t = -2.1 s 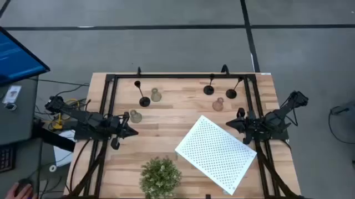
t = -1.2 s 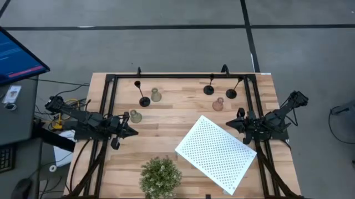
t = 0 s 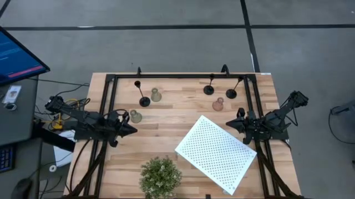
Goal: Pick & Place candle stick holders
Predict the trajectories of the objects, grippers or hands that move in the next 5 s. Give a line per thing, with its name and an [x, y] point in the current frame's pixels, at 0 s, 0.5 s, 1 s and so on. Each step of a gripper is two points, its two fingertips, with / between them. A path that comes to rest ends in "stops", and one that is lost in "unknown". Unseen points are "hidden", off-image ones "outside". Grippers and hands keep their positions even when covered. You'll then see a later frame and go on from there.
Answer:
robot's left gripper: [138, 131]/[138, 131] [137, 129]/[137, 129] [130, 122]/[130, 122] [129, 116]/[128, 116] [125, 105]/[125, 105] [122, 100]/[121, 100] [119, 96]/[117, 97] [107, 73]/[107, 73] [111, 59]/[115, 60] [117, 66]/[127, 69] [116, 74]/[119, 81]
robot's right gripper: [226, 124]/[226, 124] [226, 124]/[226, 124] [227, 122]/[227, 122] [240, 108]/[240, 108] [248, 104]/[248, 104] [258, 85]/[255, 83] [258, 68]/[265, 60] [255, 72]/[263, 63] [258, 72]/[264, 63] [258, 72]/[264, 63] [249, 79]/[255, 72]

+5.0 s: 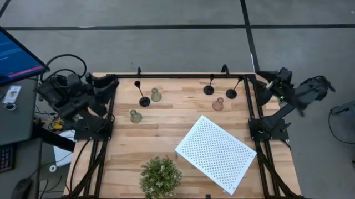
pink glass candlestick holder: [218, 104] [218, 104] [218, 104] [218, 104] [218, 104] [218, 104] [219, 105] [221, 102] [225, 99] [234, 106] [239, 130]
robot's left gripper: [116, 74]/[119, 81] [111, 68]/[113, 75] [107, 66]/[109, 71] stops
robot's right gripper: [249, 79]/[255, 72] [222, 94]/[228, 89] [223, 98]/[231, 93] [221, 99]/[228, 95] [219, 97]/[226, 94] [222, 101]/[228, 97] [222, 101]/[226, 99] [223, 100]/[224, 100] [227, 92]/[227, 92] [241, 101]/[241, 101] [247, 130]/[247, 130]

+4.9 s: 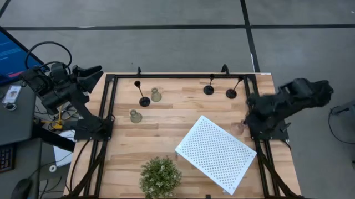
pink glass candlestick holder: [238, 128] [242, 141] [244, 152] [243, 153] stops
robot's left gripper: [108, 68]/[109, 73] [108, 69]/[110, 74] [109, 69]/[111, 75] [109, 69]/[111, 75] [109, 69]/[111, 75] [109, 69]/[110, 75] [109, 69]/[110, 75] [109, 69]/[111, 76] [110, 72]/[115, 79] [116, 79]/[122, 86] [127, 109]/[125, 120]
robot's right gripper: [245, 124]/[245, 124] [252, 147]/[252, 146] [251, 150]/[251, 150] [249, 150]/[249, 150] [248, 151]/[248, 151] [247, 149]/[247, 149] [248, 150]/[248, 149] [247, 153]/[248, 146] [249, 150]/[251, 141] [245, 126]/[245, 118] [243, 114]/[243, 105]

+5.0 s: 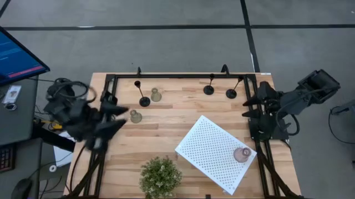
green glass candlestick holder: [135, 117] [135, 117] [135, 117] [135, 117] [135, 117] [135, 117] [135, 117] [136, 118] [137, 121] [138, 122] [146, 118]
robot's left gripper: [127, 109]/[125, 120] [164, 101]/[165, 103] [146, 103]/[147, 103] [134, 109]/[140, 111] [127, 109]/[133, 112] [127, 110]/[133, 113] [127, 109]/[133, 113] [128, 111]/[133, 113] [132, 117]/[135, 118] [135, 122]/[136, 122] [142, 123]/[143, 124]
robot's right gripper: [243, 114]/[243, 105] [247, 110]/[247, 101] stops

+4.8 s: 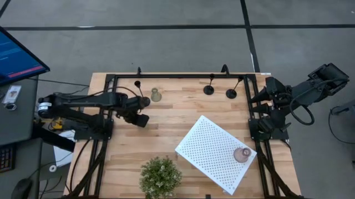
green glass candlestick holder: [139, 121] [157, 115] [179, 110] [199, 111] [204, 123] [205, 131] [205, 137] [205, 137] [205, 137] [204, 138] [201, 142]
robot's left gripper: [139, 123]/[139, 123] [149, 117]/[149, 117] [172, 108]/[172, 108] [191, 108]/[191, 108] [196, 119]/[197, 120] [198, 129]/[199, 130] [198, 133]/[199, 134] [198, 135]/[198, 136] stops
robot's right gripper: [249, 110]/[249, 102] [249, 110]/[249, 102] [249, 110]/[249, 102] [249, 110]/[249, 102] [249, 110]/[248, 103] [249, 112]/[248, 104] [250, 114]/[249, 107] [250, 114]/[249, 107] [250, 115]/[249, 108] stops

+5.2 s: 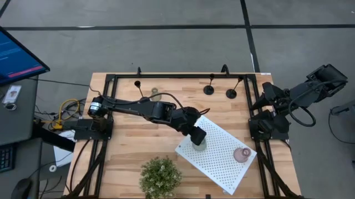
green glass candlestick holder: [199, 144] [200, 145] [200, 145] [199, 145] [199, 145] [199, 145] [202, 143] [212, 132] [219, 135] [223, 140] [222, 141]
robot's left gripper: [200, 134]/[203, 137] [197, 130]/[200, 134] [161, 91]/[161, 91] [141, 84]/[141, 84] [138, 84]/[138, 84] [138, 84]/[138, 84] [137, 85]/[137, 85] [134, 84]/[134, 84] [131, 82]/[131, 82] stops
robot's right gripper: [252, 118]/[250, 110] [242, 119]/[241, 109] [207, 133]/[206, 124] [198, 144]/[197, 135] [202, 140]/[201, 132] [201, 141]/[201, 133] [203, 138]/[203, 136] [216, 129]/[216, 128] [229, 137]/[229, 136] [226, 137]/[226, 137] [226, 139]/[226, 139]

